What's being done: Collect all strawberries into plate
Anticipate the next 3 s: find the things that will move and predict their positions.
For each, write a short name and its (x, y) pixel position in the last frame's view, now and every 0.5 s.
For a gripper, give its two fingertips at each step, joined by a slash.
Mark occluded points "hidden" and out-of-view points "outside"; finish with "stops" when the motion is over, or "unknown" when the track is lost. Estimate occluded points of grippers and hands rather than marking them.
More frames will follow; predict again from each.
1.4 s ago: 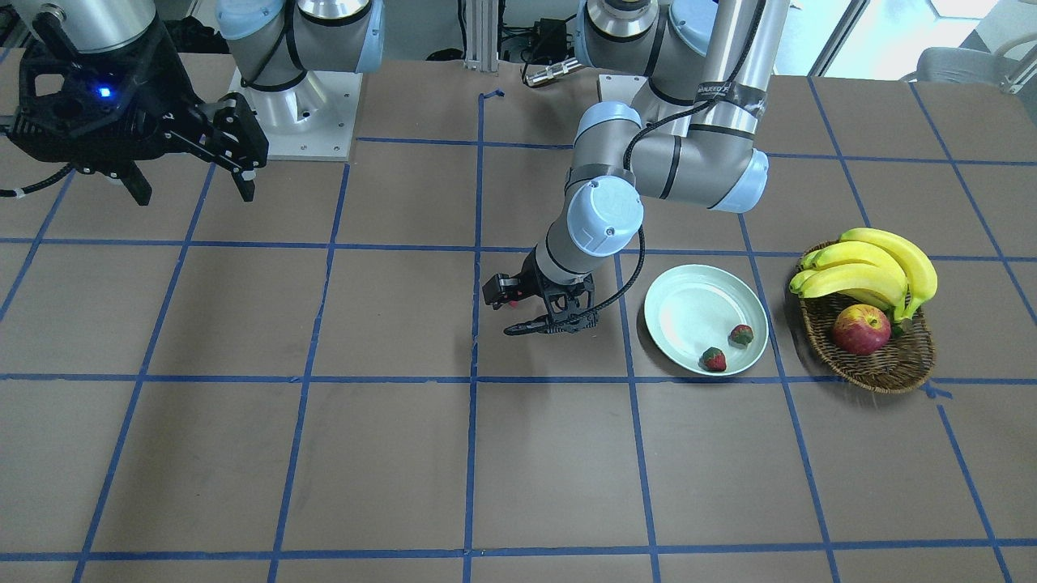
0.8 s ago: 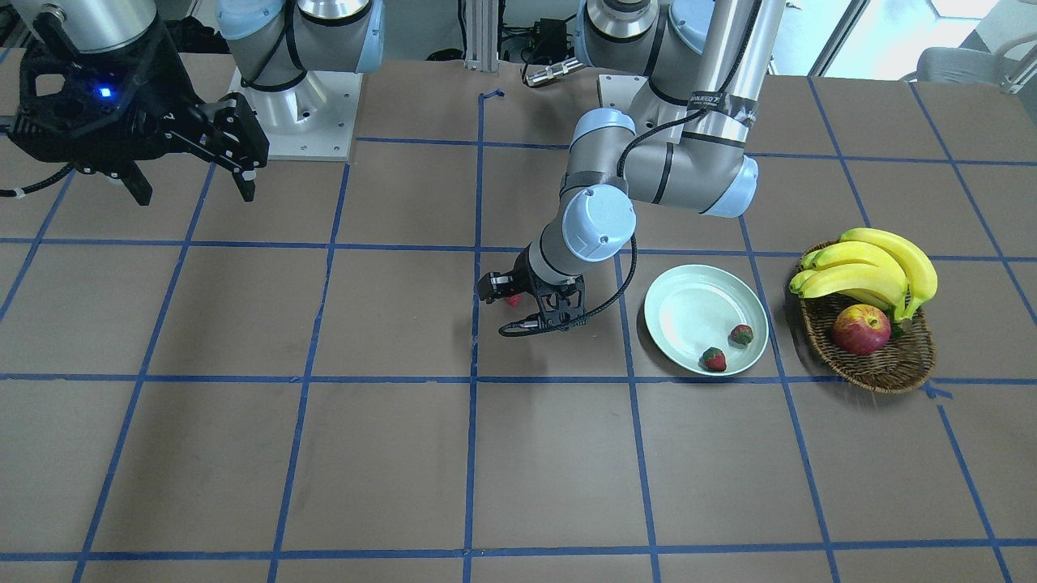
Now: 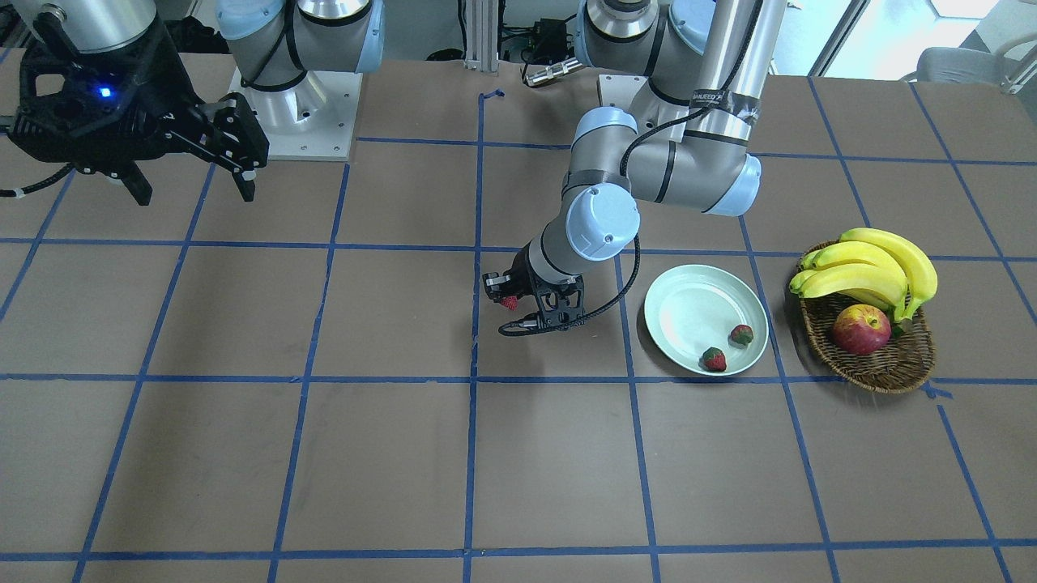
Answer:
red strawberry: (512, 301) (575, 314) (637, 326) (699, 338) (694, 338) stops
robot's left gripper: (512, 295)/(496, 297) (585, 321)/(566, 325) (712, 315)/(693, 318) (735, 305)/(694, 312) (771, 309)/(710, 317) (764, 269)/(693, 273) (765, 227)/(690, 227)

